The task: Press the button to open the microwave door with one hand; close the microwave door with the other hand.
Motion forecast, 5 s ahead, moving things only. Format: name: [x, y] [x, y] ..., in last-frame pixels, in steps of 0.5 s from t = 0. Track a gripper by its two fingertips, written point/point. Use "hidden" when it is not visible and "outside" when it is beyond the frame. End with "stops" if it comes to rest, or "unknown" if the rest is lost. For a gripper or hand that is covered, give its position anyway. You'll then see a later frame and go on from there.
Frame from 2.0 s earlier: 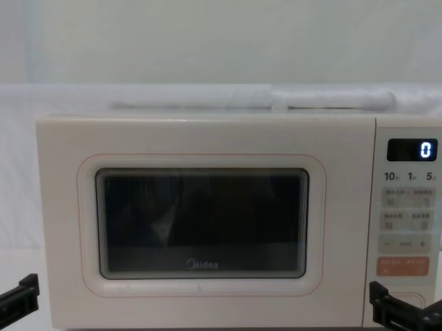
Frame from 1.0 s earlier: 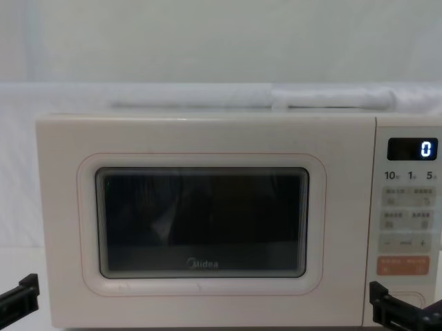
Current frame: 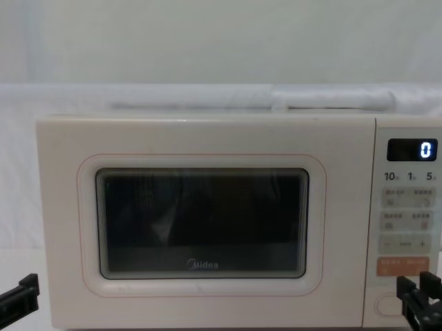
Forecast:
right gripper: [401, 284]/[424, 279] [410, 284]/[419, 282] [412, 284]/[419, 282] [412, 284]/[419, 283] [407, 287]/[414, 285] [409, 301]/[416, 300] [397, 312]/[403, 310] [385, 310]/[392, 309] [382, 308]/[388, 307] [393, 307]/[399, 306] [400, 306]/[407, 304]

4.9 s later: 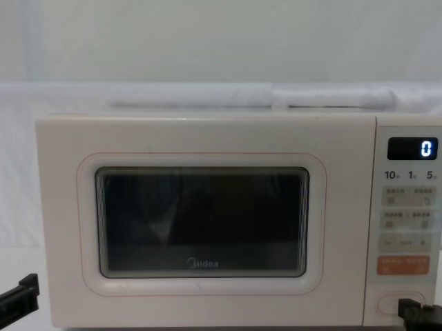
cream microwave door with dark window: [206, 222] [206, 222] [206, 222] [206, 222] [206, 223] [206, 230] [164, 241] [26, 239] [31, 238] stops
right gripper: [401, 306]/[407, 305] [397, 304]/[403, 303] [396, 303]/[402, 302] [396, 302]/[402, 300] [394, 302]/[400, 300] [390, 302]/[396, 301] [388, 301]/[394, 300] [387, 299]/[394, 297] [394, 308]/[400, 307] [410, 296]/[417, 294] outside

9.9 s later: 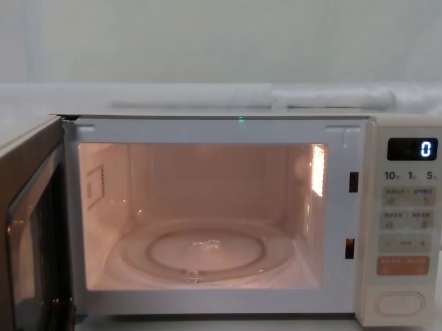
cream microwave door with dark window: [32, 238] [32, 238] [32, 238] [32, 238] [80, 241] [158, 243] [180, 238] [202, 233] [210, 229] [209, 226] [208, 223]
left gripper: outside outside outside outside outside [137, 154]/[130, 151] [214, 146]/[207, 142] [291, 137]/[284, 134] [337, 140]/[330, 137] [362, 150]/[355, 147] [356, 151]/[349, 148]

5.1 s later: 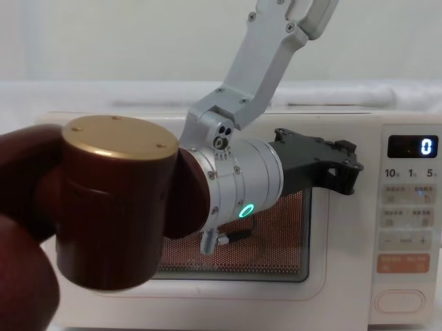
left gripper: [353, 151]/[347, 148] [345, 144]/[338, 141] [318, 161]/[312, 158] [292, 177]/[285, 174] [239, 189]/[232, 186] [94, 193]/[87, 191] outside outside outside outside outside

